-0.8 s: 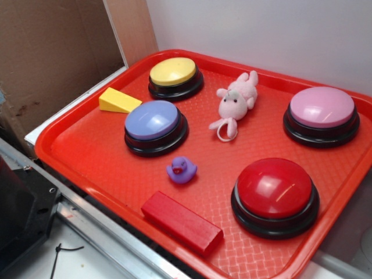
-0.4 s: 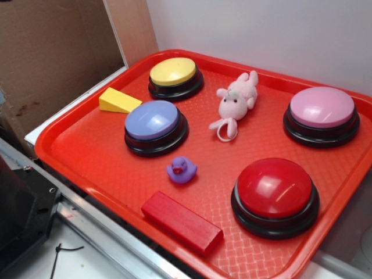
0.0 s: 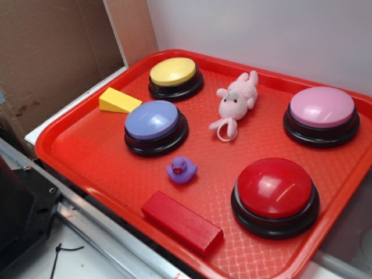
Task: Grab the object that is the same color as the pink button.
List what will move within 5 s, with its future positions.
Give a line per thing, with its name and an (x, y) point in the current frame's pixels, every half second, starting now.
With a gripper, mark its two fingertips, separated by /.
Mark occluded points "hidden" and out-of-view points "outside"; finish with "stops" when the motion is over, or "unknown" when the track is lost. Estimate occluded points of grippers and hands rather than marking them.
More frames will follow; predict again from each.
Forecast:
pink plush bunny: (235, 104) (235, 104) (235, 104) (235, 104) (235, 104) (235, 104) (235, 104) (235, 104) (232, 103) (226, 101) (220, 99)
robot's right gripper: outside outside (177, 9)/(208, 25) (173, 34)/(203, 55) (180, 33)/(216, 53) (209, 63)/(255, 79) (186, 67)/(229, 79) (201, 70)/(244, 78) (234, 74)/(279, 83) (204, 93)/(245, 104) (204, 97)/(234, 106)

